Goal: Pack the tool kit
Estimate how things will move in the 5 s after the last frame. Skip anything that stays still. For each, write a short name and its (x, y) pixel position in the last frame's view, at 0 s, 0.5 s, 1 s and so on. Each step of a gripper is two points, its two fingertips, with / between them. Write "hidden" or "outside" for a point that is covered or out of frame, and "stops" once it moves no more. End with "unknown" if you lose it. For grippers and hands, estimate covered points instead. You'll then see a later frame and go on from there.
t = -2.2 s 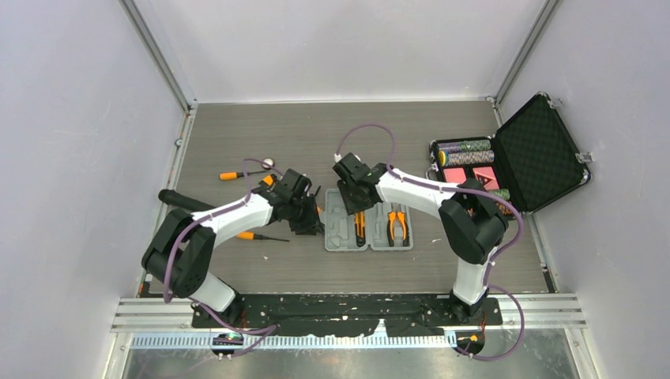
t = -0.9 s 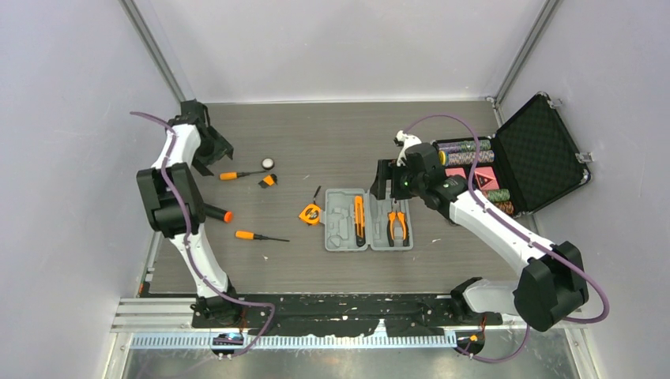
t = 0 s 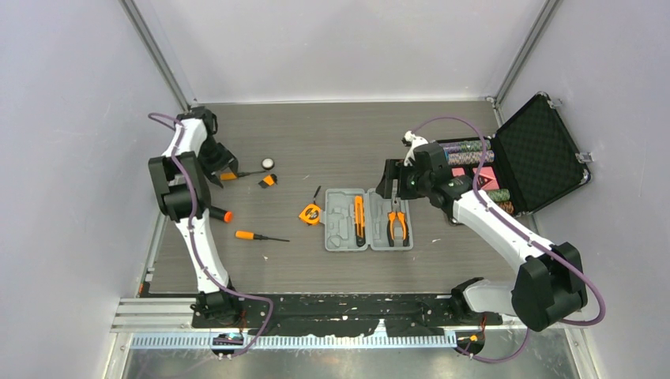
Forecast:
orange-handled screwdriver: (241, 175) (241, 176) (242, 177) (250, 186) (262, 194) (266, 192) (266, 192) (266, 192) (266, 192) (266, 192) (264, 197)
small black tape roll: (268, 163) (268, 163) (268, 163) (268, 163) (268, 163) (268, 163) (268, 163) (268, 163) (268, 163) (269, 167) (272, 180)
robot's left gripper: (223, 186)/(236, 176) (224, 187)/(238, 173) (230, 169)/(241, 151) (242, 183)/(252, 164) (267, 209)/(281, 193) (250, 173)/(269, 159) (254, 162)/(266, 156) (257, 163)/(263, 160) (266, 158)/(274, 153) (273, 166)/(281, 160) (276, 183)/(285, 177)
robot's right gripper: (378, 190)/(399, 189) (380, 190)/(401, 190) (384, 191)/(405, 192) (387, 192)/(408, 193) (388, 192)/(408, 193) (389, 192)/(409, 193) (390, 194)/(410, 195) stops

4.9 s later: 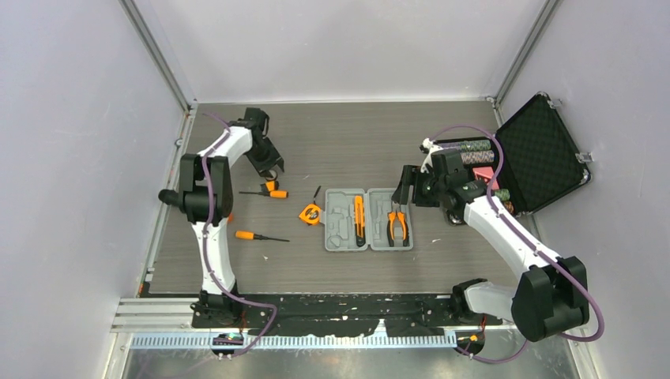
orange-handled screwdriver: (266, 194) (256, 212) (251, 220) (251, 220) (251, 219) (256, 217) (270, 207) (284, 197) (304, 190) (365, 202) (379, 216)
orange-handled screwdriver: (260, 237) (260, 238) (260, 239) (259, 239) (258, 242) (256, 249) stops
hex key set in orange holder: (269, 186) (268, 201) hidden (270, 206) (270, 206) (270, 206) (270, 206) (270, 206) (270, 206) hidden hidden
small black tape roll: (270, 175) (284, 204) (277, 212) (277, 216) stops
robot's left gripper: (274, 176)/(283, 170) (293, 214)/(303, 208) (277, 206)/(296, 197) (256, 216)/(272, 206) (252, 224)/(262, 217) (260, 224)/(267, 219) (265, 224)/(274, 218) (264, 213)/(268, 210) (304, 193)/(309, 192) (368, 208)/(373, 207) (380, 226)/(385, 226)

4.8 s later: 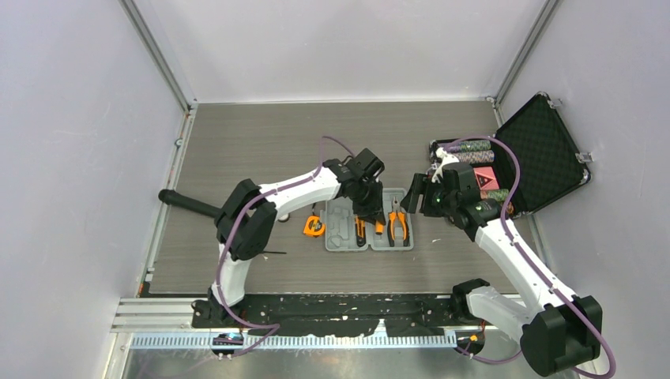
robot's left gripper: (379, 223)/(384, 222) (380, 228)/(386, 227) (380, 231)/(391, 229) (358, 214)/(367, 212) (328, 220)/(337, 219) (313, 220)/(322, 219) (311, 217)/(321, 216) (340, 187)/(349, 187) (375, 195)/(380, 195) (379, 196)/(382, 196) (380, 197)/(382, 197)
robot's right gripper: (402, 203)/(423, 205) (402, 206)/(422, 208) (401, 207)/(421, 209) (396, 209)/(406, 211) (385, 212)/(389, 212) (381, 214)/(382, 214) (380, 211)/(382, 211) (385, 208)/(393, 208) (383, 233)/(387, 232) (381, 234)/(383, 234) (383, 238)/(384, 238)

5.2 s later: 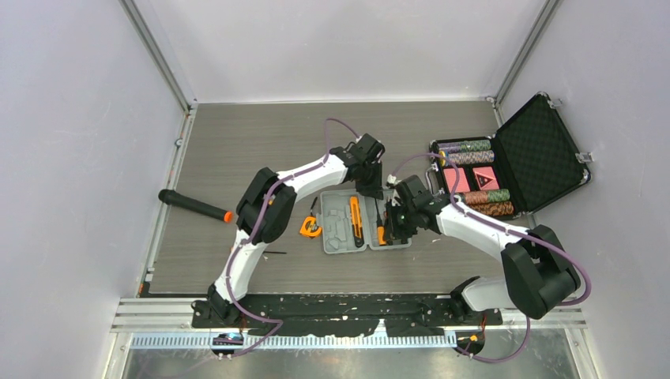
robot's left gripper: (380, 196)/(383, 196) (375, 189)/(377, 189) (377, 196)/(378, 196) (378, 197)/(378, 197) (378, 200)/(378, 200) (378, 201)/(379, 201) (379, 203)/(381, 203) (373, 202)/(380, 201) (364, 211)/(368, 211) (380, 239)/(382, 239) (353, 237)/(355, 237)
robot's right gripper: (384, 239)/(385, 239) (384, 239)/(386, 239) (384, 239)/(386, 239) (384, 239)/(385, 239) (384, 240)/(385, 240) (383, 240)/(383, 240) (383, 240)/(386, 239) (383, 230)/(393, 228) (385, 205)/(390, 205) (376, 202)/(380, 203) (392, 205)/(399, 205)

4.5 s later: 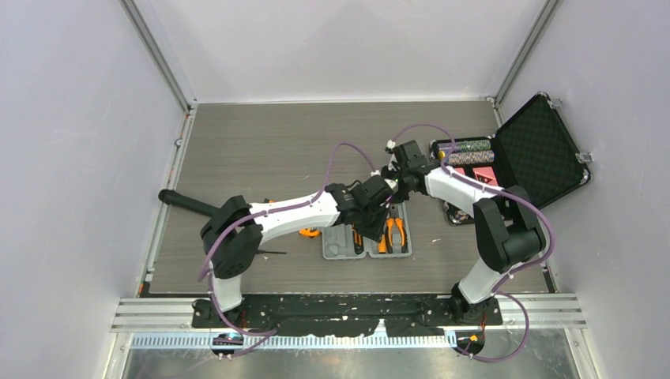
orange-handled screwdriver: (381, 230) (381, 230) (374, 230) (361, 230) stops
orange tape measure: (310, 226) (310, 226) (304, 225) (294, 224) stops
grey plastic tool case: (366, 226) (366, 226) (359, 225) (346, 224) (344, 224) (344, 224) (344, 224) (346, 224) stops
robot's left gripper: (379, 239)/(380, 239) (351, 236)/(352, 237) (320, 229)/(322, 229) (308, 219)/(310, 219) (351, 230)/(353, 230) (355, 238)/(357, 239) (353, 244)/(356, 244) (353, 244)/(355, 244) (354, 245)/(356, 245) (357, 229)/(361, 230) (359, 242)/(364, 242)
robot's right gripper: (377, 202)/(380, 202) (393, 207)/(401, 207) (395, 228)/(405, 229) (378, 235)/(387, 234) (364, 197)/(369, 197) (364, 202)/(369, 202) (361, 205)/(364, 205) (360, 206)/(361, 206) (362, 210)/(363, 210) (361, 190)/(364, 191) (370, 204)/(374, 205)

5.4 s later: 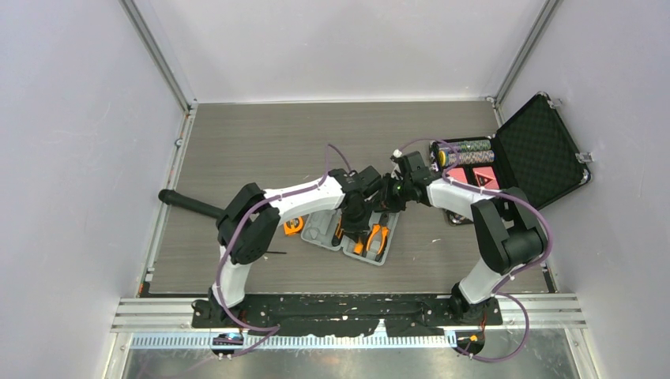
orange-handled screwdriver: (256, 251) (256, 251) (256, 251) (256, 251) (256, 251) (256, 251) (256, 251) (256, 251) (256, 251) (258, 247) (264, 235)
robot's left gripper: (359, 242)/(364, 242) (356, 241)/(360, 241) (359, 242)/(361, 242) (359, 242)/(360, 242) (359, 241)/(360, 241) (359, 242)/(361, 242) (349, 229)/(360, 229) (275, 239)/(299, 228) (240, 259)/(259, 238) (246, 253)/(257, 241) (252, 237)/(253, 236)
robot's right gripper: (371, 209)/(375, 210) (370, 207)/(373, 208) (371, 207)/(372, 208) (373, 210)/(374, 210) (368, 205)/(369, 206) (369, 204)/(379, 205) (378, 201)/(392, 202) (380, 209)/(400, 209) stops

